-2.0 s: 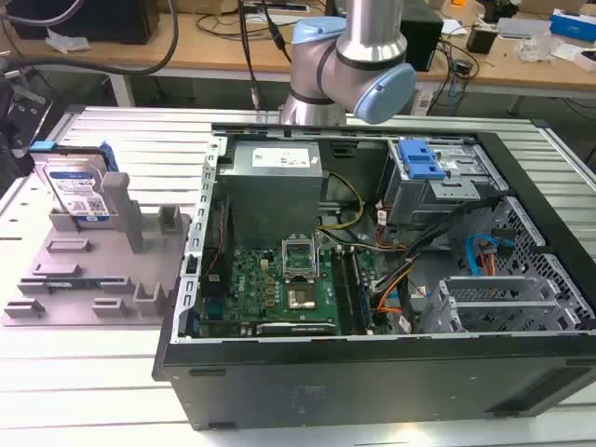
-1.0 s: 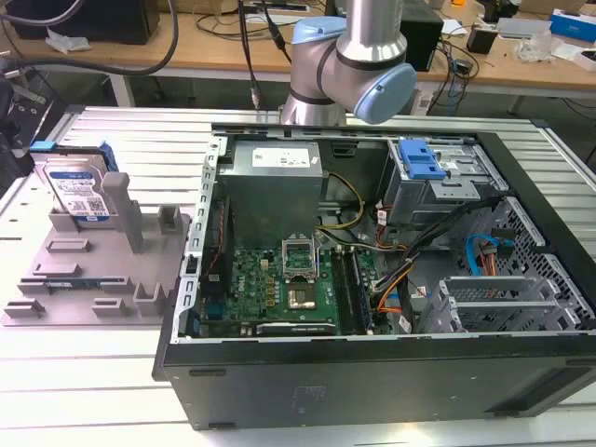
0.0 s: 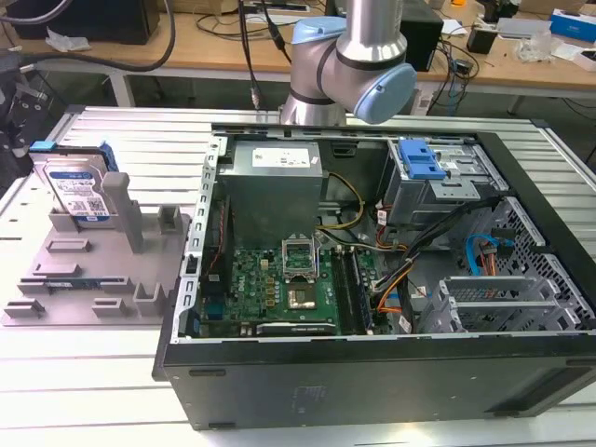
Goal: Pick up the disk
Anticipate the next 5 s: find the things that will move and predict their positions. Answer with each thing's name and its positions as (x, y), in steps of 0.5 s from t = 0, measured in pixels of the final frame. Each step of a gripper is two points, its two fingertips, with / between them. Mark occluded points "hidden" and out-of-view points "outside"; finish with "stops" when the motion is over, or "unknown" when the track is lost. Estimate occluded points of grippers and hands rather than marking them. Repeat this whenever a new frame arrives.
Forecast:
gripper: (0, 181)/(25, 173) (0, 183)/(24, 174) (0, 187)/(23, 174) (0, 190)/(22, 174) (0, 192)/(22, 174) (0, 193)/(24, 173) (0, 193)/(27, 171) (0, 193)/(29, 169) (3, 191)/(32, 166) (7, 190)/(33, 164) (10, 191)/(35, 163)

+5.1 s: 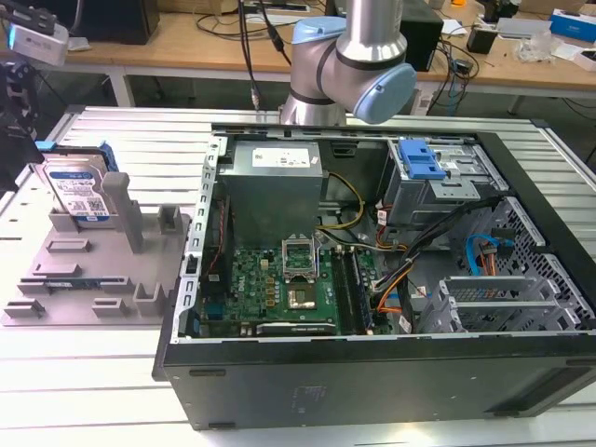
gripper: (10, 191)/(35, 163) (12, 191)/(35, 163) (14, 191)/(35, 162) (20, 179)/(40, 153) (30, 160)/(48, 137) (31, 151)/(48, 129) (30, 147)/(45, 125) (27, 145)/(43, 124) (28, 146)/(43, 125) (28, 148)/(44, 127) (29, 151)/(45, 130)

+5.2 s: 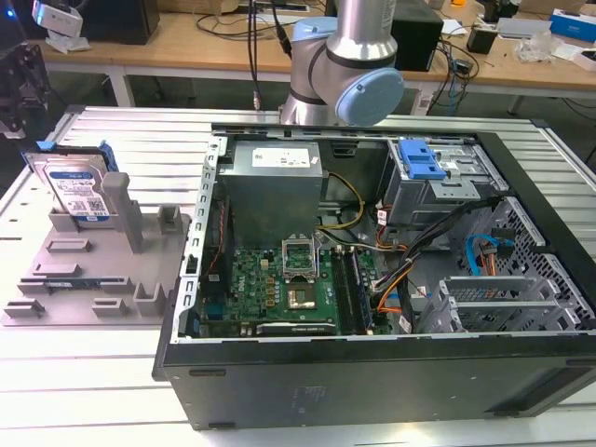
gripper: (30, 152)/(46, 131) (31, 154)/(47, 134) (33, 157)/(48, 136) (35, 160)/(50, 140) (38, 164)/(52, 143) (39, 166)/(53, 146) (40, 169)/(54, 149) (42, 171)/(55, 152) (43, 172)/(55, 154) stops

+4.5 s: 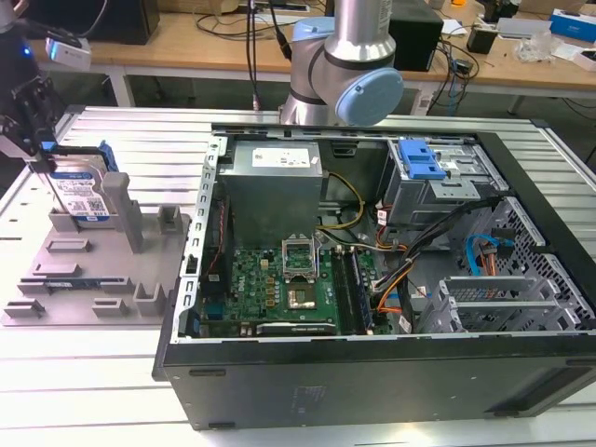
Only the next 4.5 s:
hard disk in blue caddy: (79, 185) (79, 185) (79, 185) (79, 185) (79, 185) (76, 177) (70, 164) (65, 151) (58, 134) (51, 115)
gripper: (45, 172)/(54, 156) (46, 173)/(54, 158) (48, 174)/(54, 160) (48, 175)/(54, 162) (49, 176)/(54, 163) (44, 166)/(49, 154) (35, 150)/(40, 138) (26, 133)/(31, 121) (16, 114)/(21, 102) (4, 92)/(10, 80)

